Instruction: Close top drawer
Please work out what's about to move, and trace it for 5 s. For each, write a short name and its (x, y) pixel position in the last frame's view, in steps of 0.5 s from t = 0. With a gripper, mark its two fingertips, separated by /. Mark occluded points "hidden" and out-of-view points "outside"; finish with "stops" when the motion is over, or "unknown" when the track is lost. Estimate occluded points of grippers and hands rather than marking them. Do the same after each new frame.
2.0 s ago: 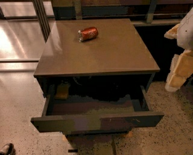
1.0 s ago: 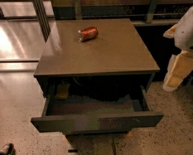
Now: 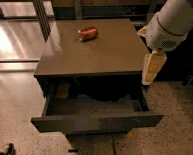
robot gripper: (146, 83)/(138, 34) (135, 78)/(125, 32) (125, 74)/(114, 30) (118, 71)/(106, 27) (114, 69)/(102, 25) (110, 65)/(96, 23) (106, 61)/(91, 20) (102, 57)/(86, 19) (100, 54)/(81, 18) (99, 53)/(81, 18) (99, 51)/(81, 18)

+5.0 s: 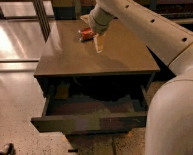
robot gripper: (99, 51)/(81, 18) (97, 49)/(78, 17) (93, 47)/(73, 16) (93, 44)/(73, 13) (93, 43)/(74, 13) (94, 42)/(76, 11) (94, 41)/(77, 11) (94, 39)/(78, 10) (94, 37)/(79, 8) (95, 34)/(79, 5) (95, 31)/(79, 4)

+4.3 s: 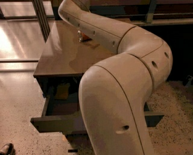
robot gripper: (95, 35)/(79, 6) (95, 32)/(79, 4) (95, 30)/(79, 2) (96, 29)/(80, 1) (97, 30)/(82, 2) (98, 31)/(83, 3) (99, 32)/(85, 3) (101, 32)/(87, 4) (101, 32)/(90, 4) (101, 32)/(91, 3) (99, 29)/(90, 0)

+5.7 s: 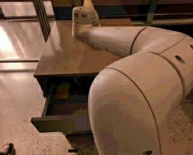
robot gripper: (96, 26)/(88, 0) (98, 24)/(89, 0) (106, 21)/(95, 0) (117, 17)/(103, 0) (127, 12)/(112, 0) (132, 9)/(118, 0) (133, 7)/(125, 0) (132, 12)/(130, 0) (131, 19)/(131, 0) (129, 21)/(132, 0) (128, 20)/(133, 0)

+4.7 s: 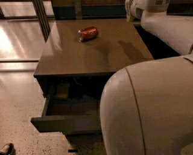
robot gripper: (128, 21)/(133, 0) (128, 19)/(133, 0) (129, 17)/(134, 0) (130, 17)/(135, 0) (131, 16)/(136, 0) (132, 15)/(136, 0) (132, 14)/(135, 0) (135, 10)/(137, 0) (136, 5)/(138, 0) outside outside

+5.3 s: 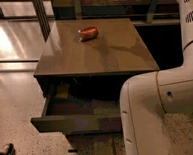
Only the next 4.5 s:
robot gripper: outside (139, 1)/(140, 0) (136, 3)/(138, 0) (132, 6)/(135, 0) (128, 9)/(132, 0) (127, 10)/(131, 0) (126, 10)/(131, 0) (126, 8)/(131, 0) (125, 5)/(131, 0) (124, 2)/(131, 0)

